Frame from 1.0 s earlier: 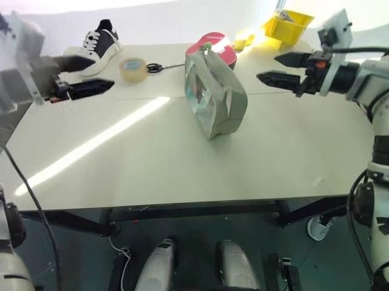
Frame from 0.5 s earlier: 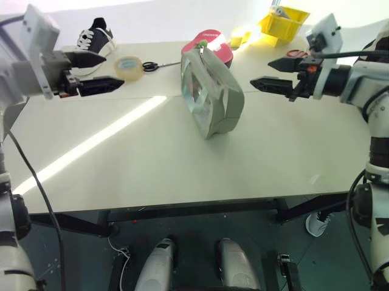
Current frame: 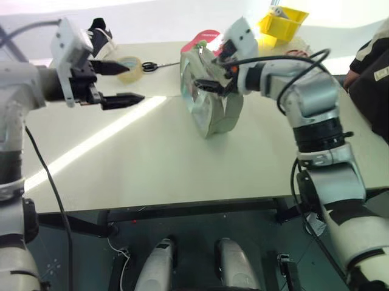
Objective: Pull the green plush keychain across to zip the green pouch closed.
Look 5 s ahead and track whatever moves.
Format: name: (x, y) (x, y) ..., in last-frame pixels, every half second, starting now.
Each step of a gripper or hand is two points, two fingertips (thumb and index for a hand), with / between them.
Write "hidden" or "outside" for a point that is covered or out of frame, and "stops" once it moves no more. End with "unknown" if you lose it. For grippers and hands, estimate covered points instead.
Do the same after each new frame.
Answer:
green zippered pouch: (212, 93) (207, 92) (186, 117) (185, 127) (184, 126) (184, 126) (184, 126) (184, 126) stops
green plush keychain: (202, 45) (193, 45) (135, 88) (131, 105) (131, 105) (131, 107) (131, 109) (131, 110) (154, 86) (165, 97) (164, 95)
left gripper: (130, 69)/(145, 98) (124, 71)/(142, 99) (105, 72)/(126, 98) (108, 77)/(127, 103) (104, 92)/(122, 114) (107, 95)/(125, 116) (119, 100)/(132, 115) (128, 105)/(129, 109) (149, 78)/(150, 82) (136, 71)/(152, 97) (135, 111)/(143, 129)
right gripper: (211, 61)/(193, 82) (202, 72)/(198, 86) (211, 95)/(205, 104) (209, 112)/(207, 124) (220, 103)/(221, 124) (232, 114)/(231, 120) (232, 110)/(231, 115) (230, 110)/(230, 115) (229, 109)/(228, 113) (228, 109)/(227, 113) (226, 107)/(225, 113)
human hand: (344, 85)/(348, 92) (341, 84)/(345, 91) (341, 84)/(345, 91) (342, 84)/(345, 91) (347, 81)/(351, 89) (343, 82)/(347, 89) (340, 81)/(344, 88) (345, 84)/(349, 90) (341, 81)/(345, 87) (335, 80)/(339, 87) (340, 83)/(345, 89)

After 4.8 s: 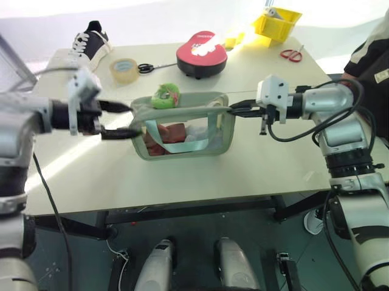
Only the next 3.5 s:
green plush keychain: (165, 96) (162, 93) (161, 92) (160, 93) (174, 76) (224, 77) (242, 112) (237, 130)
left gripper: (133, 109)/(143, 132) (137, 115)/(141, 124) (137, 117)/(139, 120) (136, 118)/(138, 121) (137, 119)/(138, 122) (139, 121)/(140, 124) (139, 121)/(141, 124) (136, 116)/(140, 124)
right gripper: (227, 108)/(227, 112) (225, 105)/(222, 115) (204, 66)/(194, 84) (180, 69)/(169, 83) (186, 70)/(180, 76) (232, 76)/(230, 79) (243, 111)/(241, 115) (236, 122)/(227, 131)

